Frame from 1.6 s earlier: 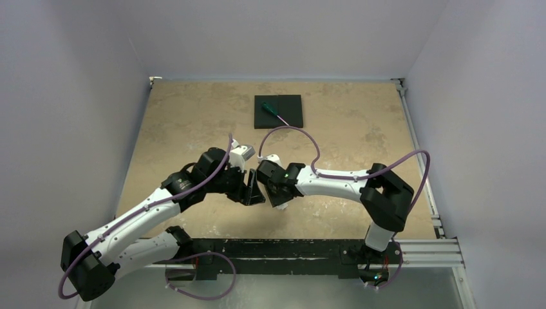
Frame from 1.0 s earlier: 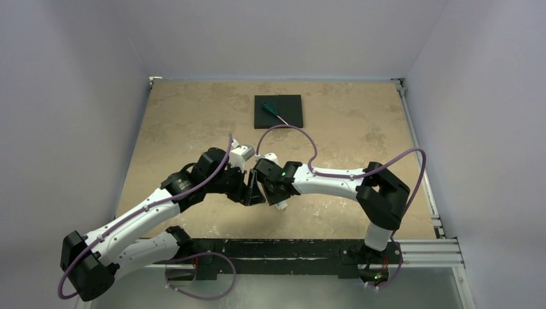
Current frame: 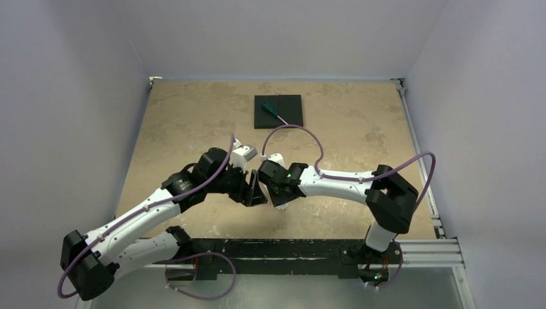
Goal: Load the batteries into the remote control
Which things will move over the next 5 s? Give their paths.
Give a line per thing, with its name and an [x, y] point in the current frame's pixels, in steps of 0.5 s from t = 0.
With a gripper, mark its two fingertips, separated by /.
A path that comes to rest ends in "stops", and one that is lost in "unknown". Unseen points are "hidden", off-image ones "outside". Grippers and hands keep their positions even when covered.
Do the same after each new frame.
robot's left gripper: [256, 194]/[267, 200] [256, 194]/[266, 200] [256, 194]/[266, 200] [255, 194]/[266, 200] [255, 194]/[266, 200] [255, 194]/[266, 200] [255, 194]/[266, 200] [254, 192]/[265, 198] [251, 193]/[263, 196] [268, 181]/[268, 181] [282, 170]/[282, 170]
robot's right gripper: [277, 202]/[284, 199] [277, 203]/[286, 200] [275, 204]/[285, 200] [274, 205]/[284, 201] [274, 205]/[283, 201] [274, 206]/[282, 202] [275, 205]/[285, 201] [277, 202]/[288, 198] [285, 206]/[291, 204] [286, 210]/[286, 210] [279, 215]/[279, 215]

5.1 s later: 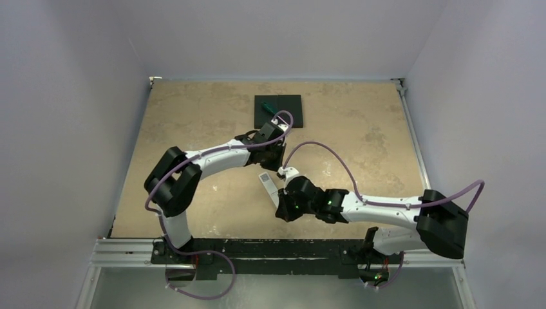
robot's left gripper: [282, 170]/[282, 170] [278, 172]/[278, 172] [272, 175]/[272, 175] [263, 181]/[263, 181] [256, 187]/[256, 187] [249, 186]/[252, 186] [242, 187]/[249, 187] [241, 191]/[248, 192] stops
robot's right gripper: [277, 214]/[277, 214] [271, 215]/[271, 215] [272, 212]/[273, 212] [281, 209]/[286, 207] [284, 201]/[294, 199] [288, 189]/[300, 187] [281, 186]/[298, 182] [278, 186]/[294, 182] stops

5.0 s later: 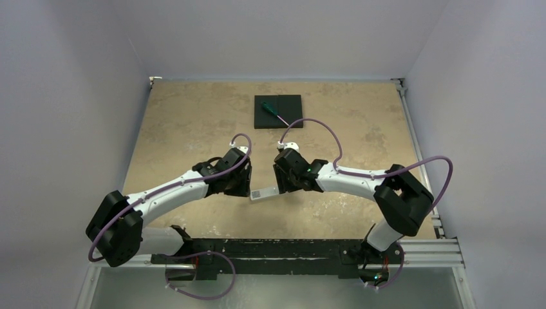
robot's left gripper: [242, 192]/[249, 193] [244, 195]/[251, 196] [247, 194]/[255, 194] [251, 196]/[259, 197] [253, 198]/[260, 198] [252, 197]/[259, 198] [247, 191]/[254, 192] [239, 183]/[246, 183] [233, 185]/[241, 185] stops
robot's right gripper: [280, 188]/[291, 185] [280, 188]/[291, 185] [280, 188]/[290, 185] [279, 189]/[289, 186] [278, 189]/[289, 186] [276, 192]/[292, 186] [276, 193]/[293, 182] [271, 193]/[284, 177] [273, 198]/[280, 180] [273, 199]/[277, 181] [274, 197]/[276, 186]

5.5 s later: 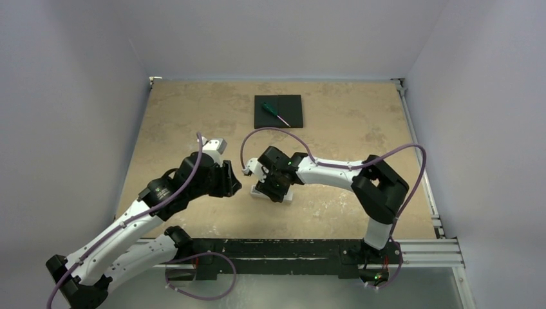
white remote control: [271, 193] [273, 198] [268, 200] [264, 202] [263, 201] [264, 202] [266, 203] [265, 202] [264, 201] [262, 199] [262, 195]
robot's left gripper: [233, 184]/[241, 185] [236, 191]/[246, 192] [247, 195]/[255, 196] [257, 193]/[262, 195] [261, 191]/[264, 194] [261, 193]/[263, 194] [262, 194]/[264, 195] [260, 195]/[264, 195] [260, 192]/[266, 192] [260, 188]/[267, 188] [262, 188]/[270, 188]
robot's right gripper: [273, 199]/[277, 190] [272, 207]/[278, 199] [269, 212]/[273, 206] [264, 211]/[266, 207] [264, 209]/[264, 206] [265, 211]/[265, 207] [269, 212]/[269, 207] [280, 212]/[285, 201] [290, 208]/[300, 199] [294, 205]/[307, 197] [295, 201]/[310, 195]

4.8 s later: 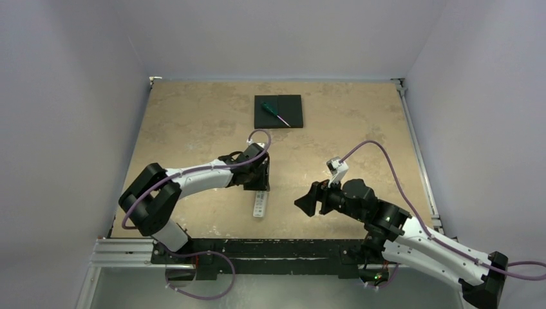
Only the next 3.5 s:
robot's left gripper: [261, 189]/[269, 189] [265, 184]/[272, 184] [265, 181]/[276, 183] [260, 175]/[278, 177] [246, 167]/[272, 170] [218, 159]/[244, 160] [209, 161]/[233, 163] [206, 157]/[230, 159]
robot's right gripper: [295, 201]/[309, 195] [294, 200]/[310, 195] [293, 199]/[310, 193] [294, 196]/[312, 191] [296, 191]/[317, 186] [306, 168]/[328, 166] [323, 159]/[345, 159] [327, 160]/[348, 157]

